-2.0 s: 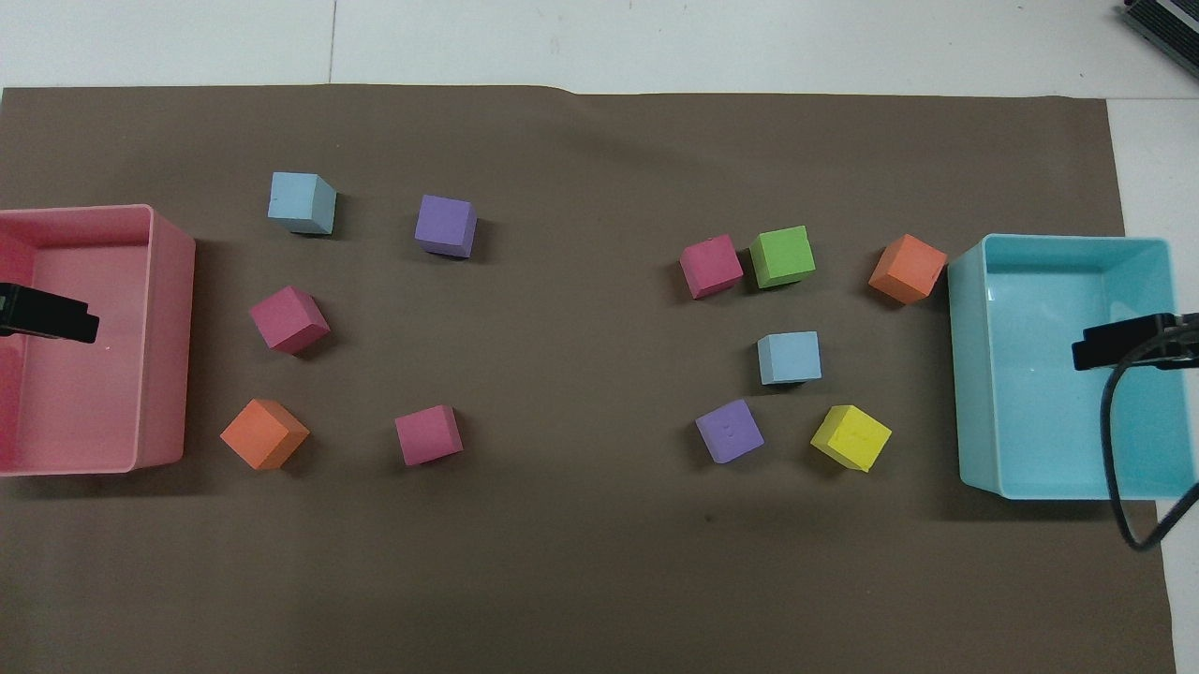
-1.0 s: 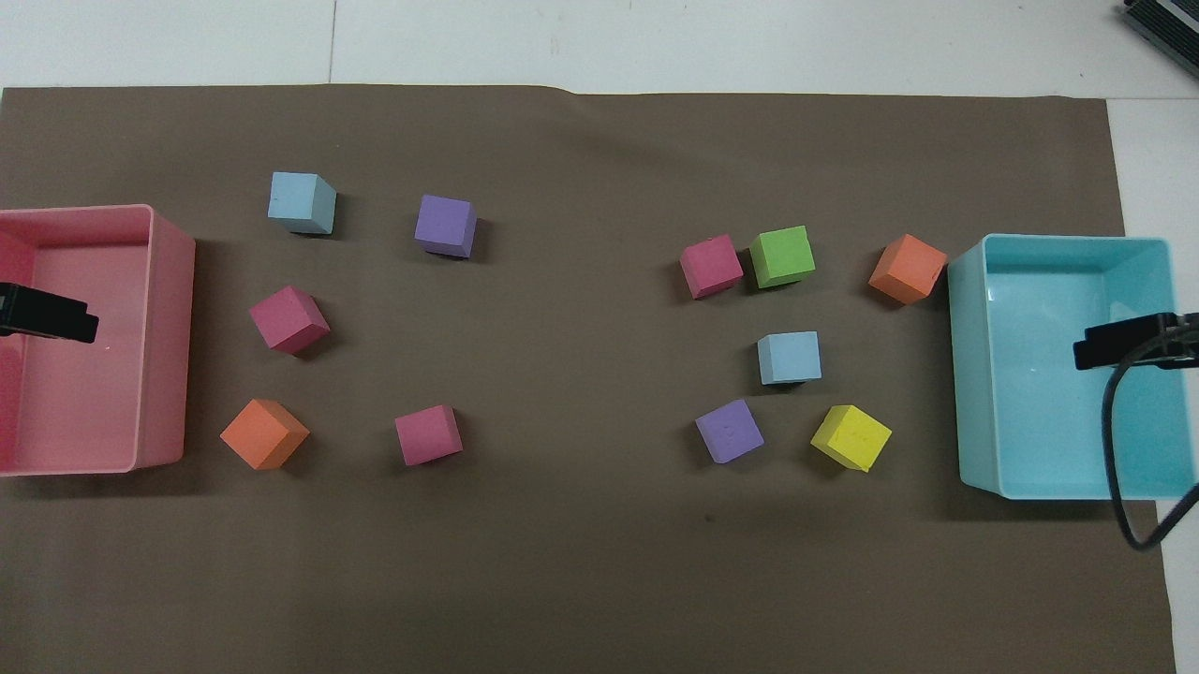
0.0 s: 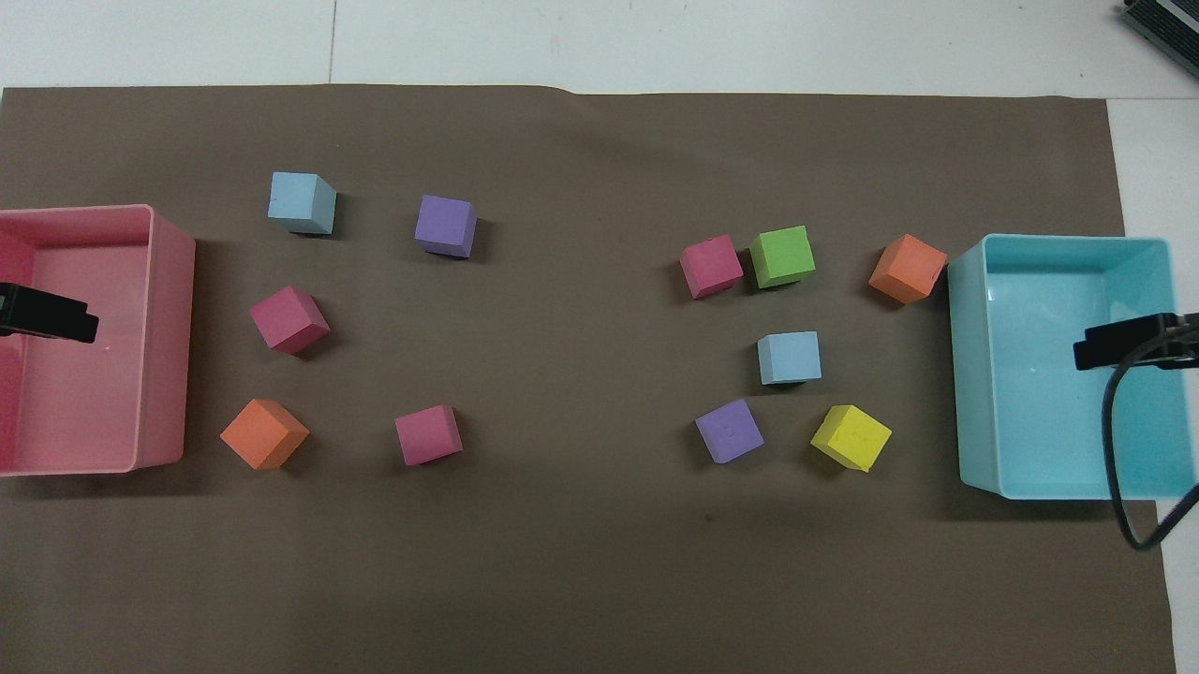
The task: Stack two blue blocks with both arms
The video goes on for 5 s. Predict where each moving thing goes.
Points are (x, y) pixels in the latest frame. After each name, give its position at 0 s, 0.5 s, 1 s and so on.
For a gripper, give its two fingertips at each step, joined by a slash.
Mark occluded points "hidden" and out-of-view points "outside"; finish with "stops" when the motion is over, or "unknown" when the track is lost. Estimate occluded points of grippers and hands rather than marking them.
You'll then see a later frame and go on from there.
robot's right gripper: outside/(1086, 355) (1197, 353)/(1085, 356) (1197, 354)/(1085, 356) (1197, 354)/(1085, 356) (1194, 353)/(1080, 357) (1144, 352)/(1038, 357) (975, 326)/(888, 342) (871, 330)/(797, 340) (839, 343)/(772, 349) (829, 359)/(764, 366) (820, 366)/(757, 374)

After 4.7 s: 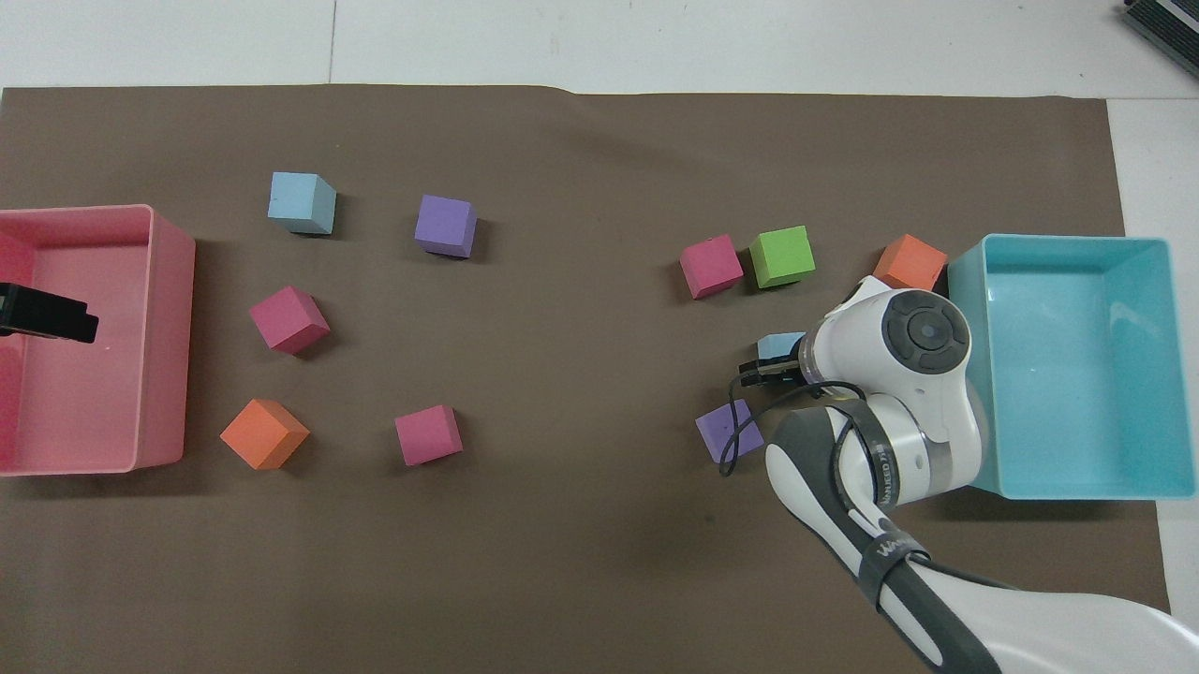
light blue block: (789, 358) (789, 358) (789, 357) (788, 343) (773, 317) (753, 307) hidden hidden hidden hidden (585, 359)
robot's left gripper: (73, 327)/outside (73, 327)/outside (73, 327)/outside (73, 327)/outside (73, 327)/outside (73, 327)/outside (73, 327)/outside (73, 327)/outside (73, 327)/outside (85, 286)/outside (169, 216)/(74, 204)
robot's right gripper: (821, 366)/(757, 373) (820, 366)/(757, 374) (810, 367)/(767, 372) (805, 359)/(765, 364) (810, 328)/(767, 333) (737, 337)/(691, 342) (632, 355)/(589, 355) (605, 354)/(564, 356) (608, 365)/(568, 369) (606, 370)/(566, 375) (617, 362)/(551, 369)

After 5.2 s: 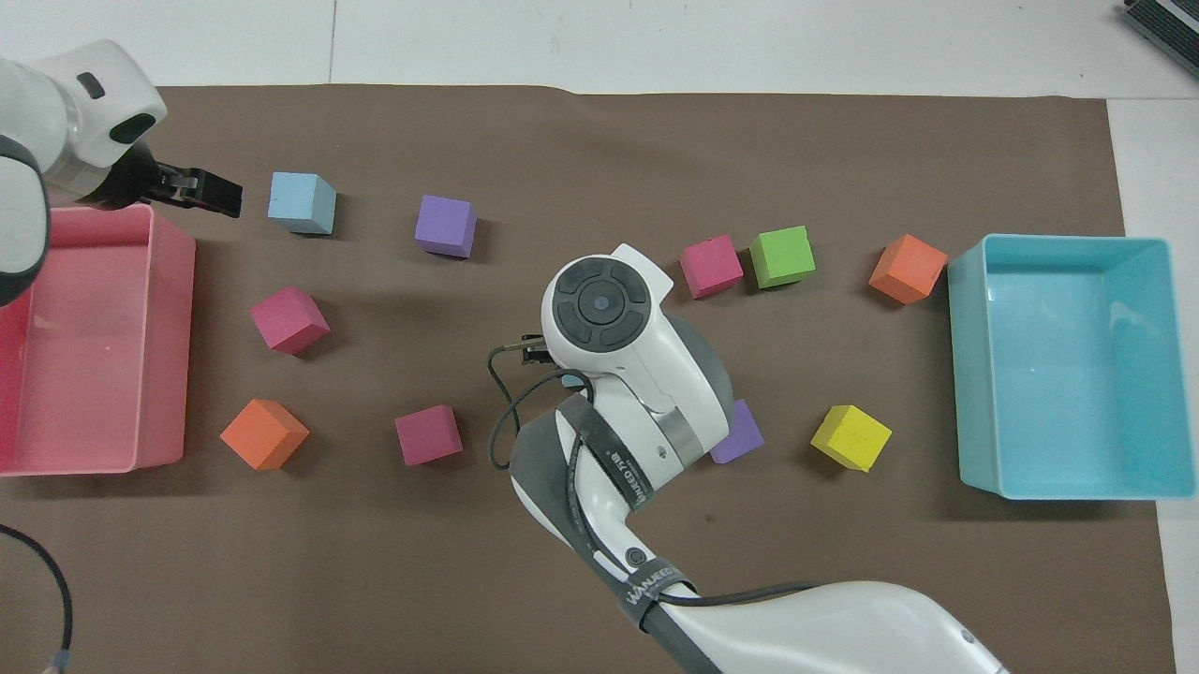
light blue block: (302, 202) (302, 202) (302, 202) (307, 204) (306, 203) (313, 194) (434, 225) (520, 286) hidden hidden hidden
robot's left gripper: (226, 201)/(141, 188) (284, 181)/(210, 169) (339, 192)/(274, 186) (331, 195)/(266, 190) (321, 196)/(272, 193) (320, 183)/(277, 181) (446, 213)/(402, 216) (549, 279)/(505, 283) (595, 318)/(551, 321) (595, 334)/(552, 336) (601, 340)/(558, 343)
robot's right gripper: (624, 344)/(554, 351) (686, 309)/(618, 315) (667, 332)/(610, 326) (660, 333)/(636, 330) (647, 335)/(647, 335) (637, 335)/(636, 335) stops

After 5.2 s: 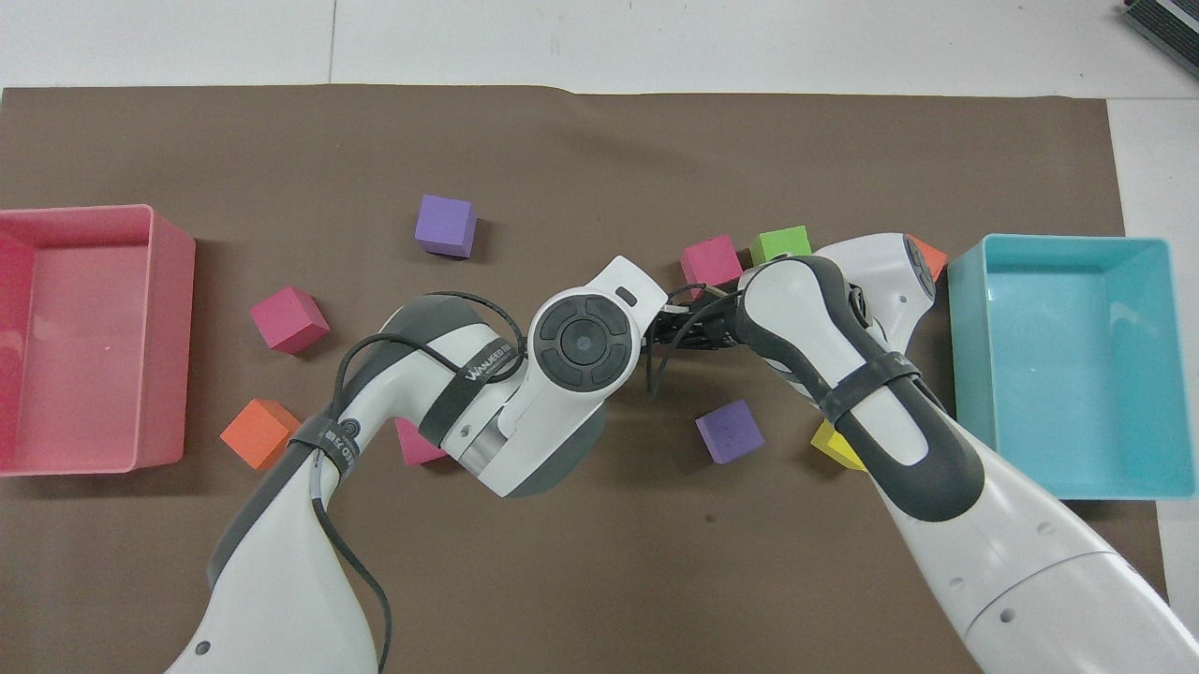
robot's left gripper: (601, 340)/(558, 343) (600, 340)/(558, 343) (598, 338)/(555, 342) (597, 340)/(555, 344) (605, 339)/(547, 345) (611, 336)/(542, 344) (543, 294)/(463, 301) (392, 299)/(305, 294) (261, 300)/(171, 288) (129, 269)/(23, 253) (100, 279)/outside
robot's right gripper: (635, 337)/(635, 337) (635, 337)/(635, 337) (635, 337)/(635, 337) (635, 337)/(635, 337) (635, 337)/(635, 337) (635, 337)/(635, 337) (638, 325)/(638, 325) (695, 303)/(694, 303) (809, 287)/(787, 290) (926, 281)/(856, 293) (1046, 293)/(962, 301)

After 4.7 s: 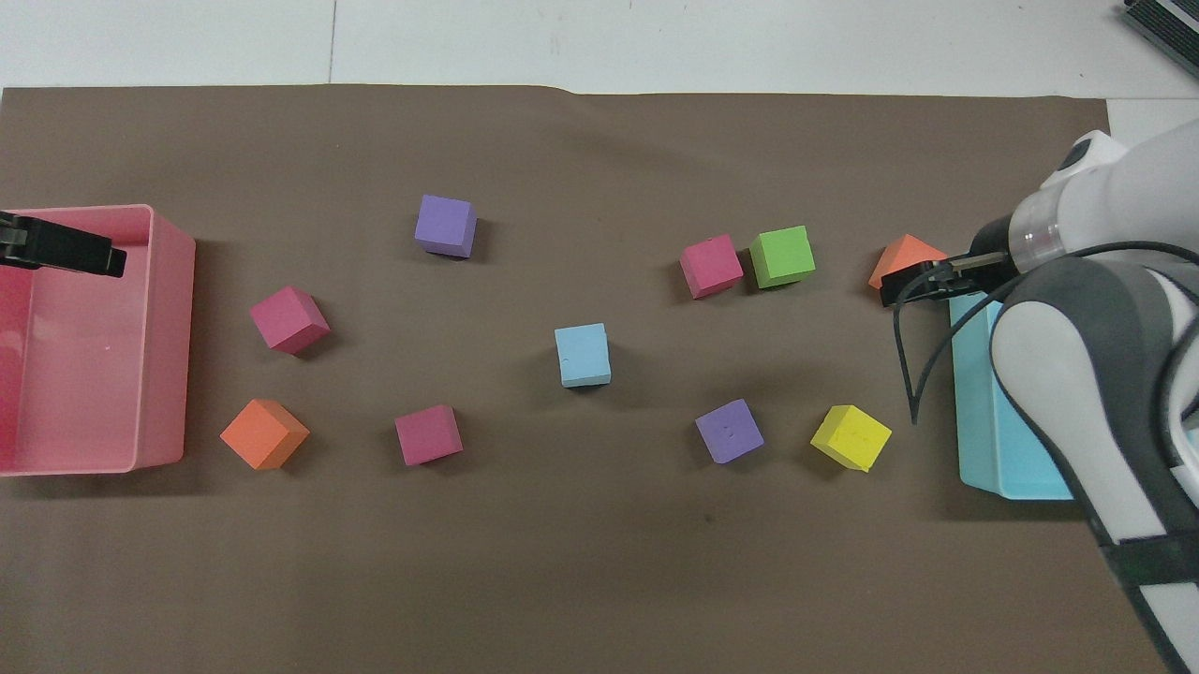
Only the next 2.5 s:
robot's left gripper: (103, 260)/outside (108, 298)/(0, 283) (108, 307)/outside stops
robot's right gripper: (966, 284)/(888, 295) (1085, 296)/(996, 303) (1173, 311)/(1071, 319) outside/(1117, 326) outside/(1088, 336) (1191, 346)/(1082, 359)

